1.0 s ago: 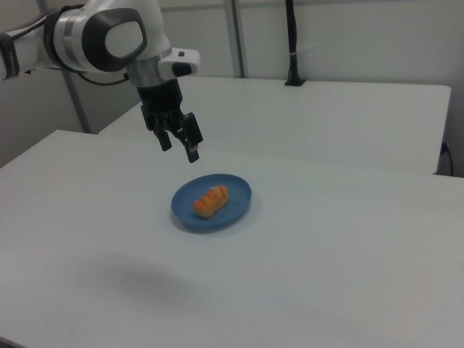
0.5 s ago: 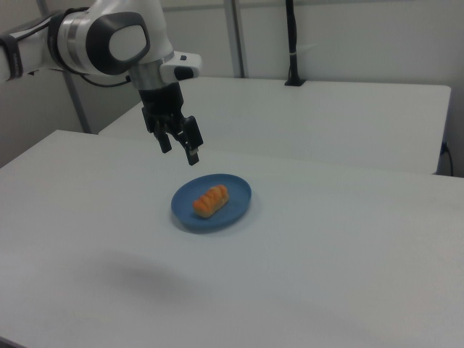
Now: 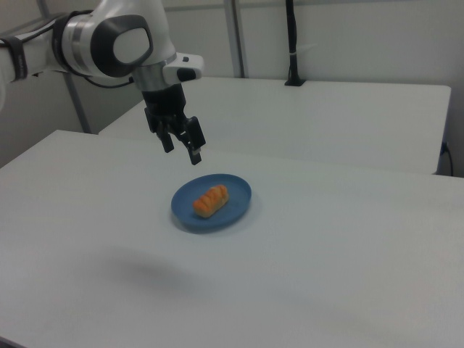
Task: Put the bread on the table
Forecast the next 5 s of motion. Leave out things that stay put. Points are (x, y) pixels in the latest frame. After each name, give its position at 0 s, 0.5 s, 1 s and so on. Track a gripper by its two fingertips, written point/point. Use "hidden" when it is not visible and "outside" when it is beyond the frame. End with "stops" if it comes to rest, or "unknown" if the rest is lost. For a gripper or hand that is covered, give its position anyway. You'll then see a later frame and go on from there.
small golden bread loaf: (211, 201) (211, 201) (211, 201) (210, 200) (210, 199) (210, 178) (228, 168) (265, 171) (303, 174) (328, 185) (339, 204)
gripper: (197, 162)/(172, 151) (210, 170)/(187, 157) (221, 187)/(200, 174) (219, 199)/(199, 187) (213, 201)/(206, 197) (214, 184)/(212, 182) (218, 156)/(215, 155) (268, 147)/(264, 146) (307, 167)/(303, 166) (334, 186)/(331, 185) (343, 209)/(339, 208)

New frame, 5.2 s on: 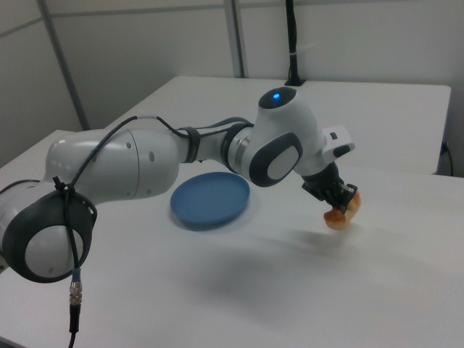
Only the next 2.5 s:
gripper: (344, 211)/(341, 210) (349, 226)/(337, 223) (359, 224)/(329, 215) (360, 213)/(330, 204) (306, 165)/(278, 153) (230, 155)/(202, 143)

